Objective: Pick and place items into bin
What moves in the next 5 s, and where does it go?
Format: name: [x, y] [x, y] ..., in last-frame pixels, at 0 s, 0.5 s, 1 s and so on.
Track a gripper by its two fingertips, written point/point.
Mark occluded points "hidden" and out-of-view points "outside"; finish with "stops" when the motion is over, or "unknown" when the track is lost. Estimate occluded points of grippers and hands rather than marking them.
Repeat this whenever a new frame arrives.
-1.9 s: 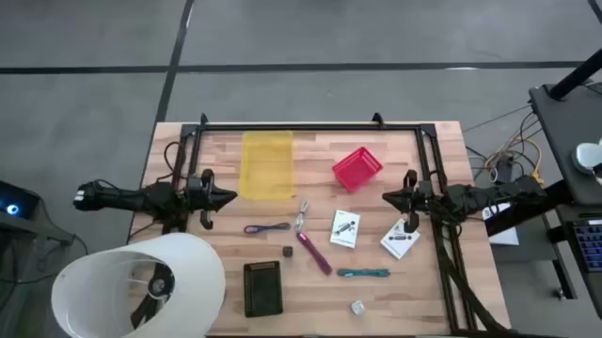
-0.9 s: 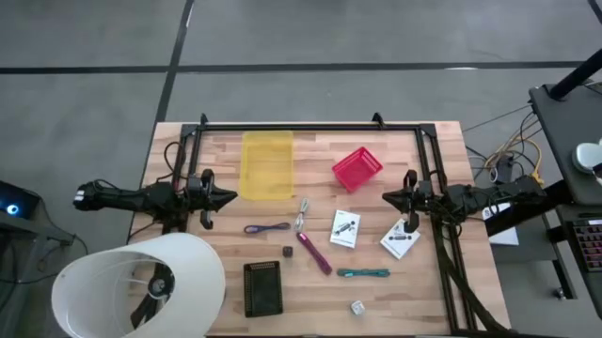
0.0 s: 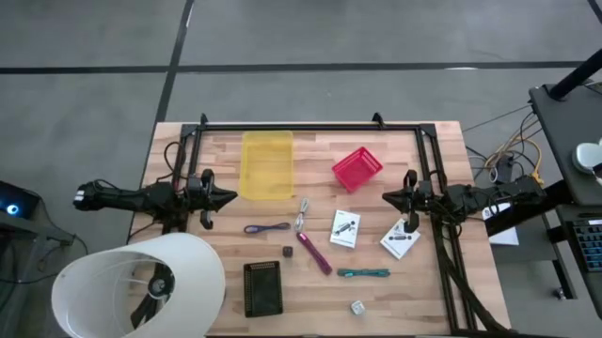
robot's left gripper: [237, 196]/[237, 196] [237, 196]/[237, 196] [237, 196]/[237, 196] [236, 194]/[236, 194] [223, 174]/[222, 178] [211, 160]/[207, 169] stops
robot's right gripper: [381, 196]/[381, 196] [381, 196]/[381, 196] [382, 194]/[382, 194] [389, 187]/[389, 187] [393, 179]/[393, 178] [398, 176]/[396, 167] [385, 190]/[387, 179] [395, 219]/[393, 207] [399, 227]/[393, 217] [398, 229]/[392, 221] [396, 231]/[389, 223]

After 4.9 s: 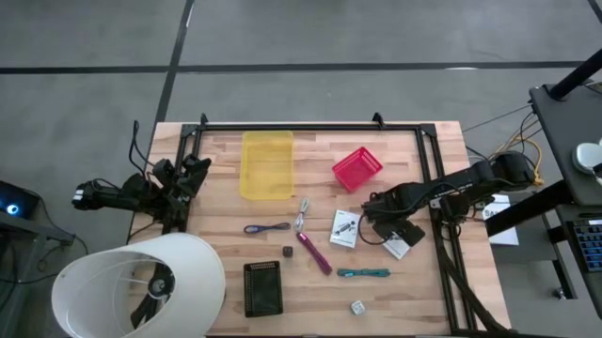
white product box: [400, 238] [401, 239] [401, 239] [402, 240] [403, 241] [393, 239] [376, 214] [360, 178] [356, 166] [357, 170] [356, 171]
robot's right gripper: [396, 231]/[388, 223] [403, 231]/[396, 223] [398, 229]/[391, 222] [396, 228]/[390, 222] [398, 229]/[394, 226] [394, 228]/[394, 228] [374, 204]/[374, 204] [358, 156]/[358, 156] [357, 150]/[357, 150] [358, 158]/[358, 158] [359, 158]/[358, 155]

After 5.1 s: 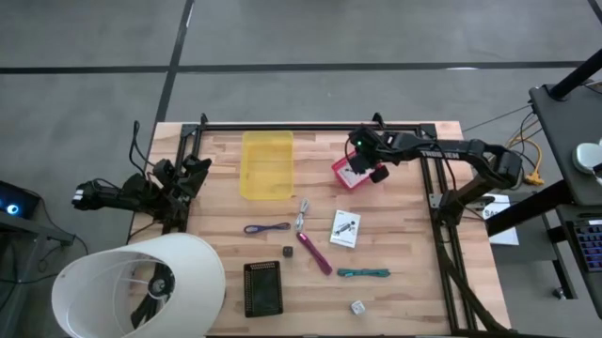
robot's right gripper: [359, 158]/[357, 154] [354, 141]/[355, 136] [351, 154]/[354, 152] [354, 195]/[362, 190] [355, 207]/[368, 205] [354, 223]/[367, 221] [354, 232]/[367, 231] [353, 230]/[366, 230] [355, 232]/[363, 231] [359, 235]/[363, 234] [361, 236]/[362, 236]

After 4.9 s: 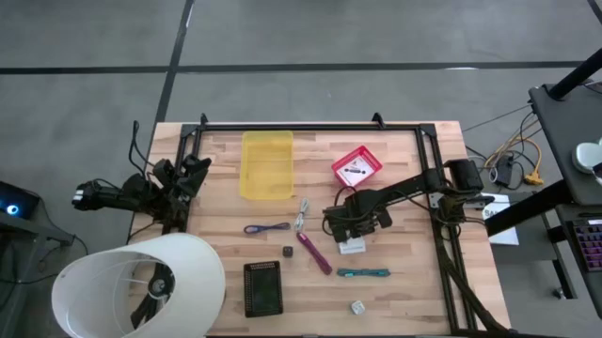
white product box: [350, 236] [351, 216] [352, 197] [353, 177] [355, 169] stops
robot's right gripper: [361, 236]/[362, 236] [356, 233]/[356, 233] [354, 212]/[354, 212] [360, 169]/[360, 169] [360, 152]/[360, 152] [353, 154]/[353, 154] [351, 156]/[351, 155] [352, 157]/[350, 154] [352, 156]/[350, 151] [329, 161]/[331, 157] [332, 228]/[329, 220]

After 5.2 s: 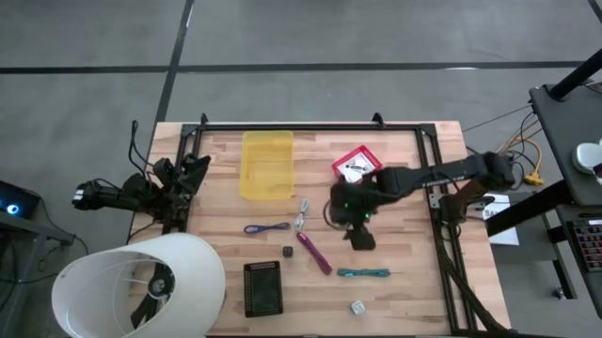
teal bundled cable: [363, 272] [363, 272] [363, 272] [363, 272] [363, 273] [354, 271] [323, 244] [302, 200] [292, 180] [288, 175] [287, 174]
robot's left gripper: [211, 158]/[208, 166] [211, 158]/[208, 166] [211, 158]/[208, 166] [211, 158]/[208, 166] [211, 158]/[208, 166] [211, 158]/[208, 166] [211, 159]/[208, 167] [222, 162]/[221, 172] [239, 162]/[240, 171] [261, 159]/[263, 169] [282, 158]/[285, 169]
robot's right gripper: [344, 240]/[341, 229] [369, 272]/[366, 260] [372, 273]/[371, 261] [374, 273]/[372, 262] [376, 279]/[373, 270] [370, 275]/[370, 275] [326, 251]/[326, 250] [298, 200]/[298, 199] [291, 185]/[291, 185] stops

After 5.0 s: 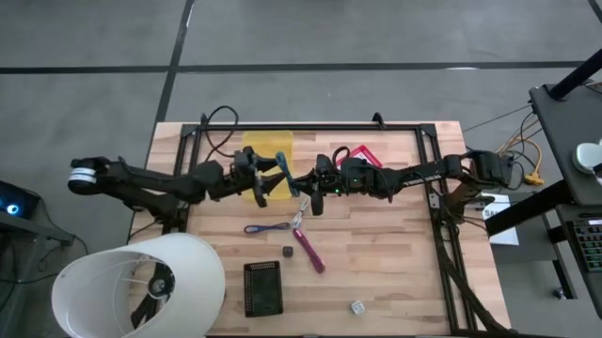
teal bundled cable: [287, 174] [286, 172] [284, 167] [281, 160] [276, 160] [266, 165] [262, 168] [266, 172] stops
robot's left gripper: [282, 158]/[285, 169] [291, 158]/[294, 166] [291, 159]/[292, 160] [287, 147]/[288, 147] [284, 153]/[284, 153] [273, 160]/[274, 160] [267, 160]/[268, 161] [266, 158]/[272, 162] [259, 145]/[266, 150] [254, 141]/[260, 146] [255, 142]/[261, 146]
robot's right gripper: [289, 183]/[290, 183] [289, 183]/[289, 183] [289, 180]/[289, 180] [295, 191]/[296, 188] [305, 199]/[306, 196] [305, 198]/[306, 196] [305, 198]/[306, 196] [305, 198]/[306, 196] [306, 206]/[307, 196] [312, 209]/[309, 198] [304, 212]/[300, 202]

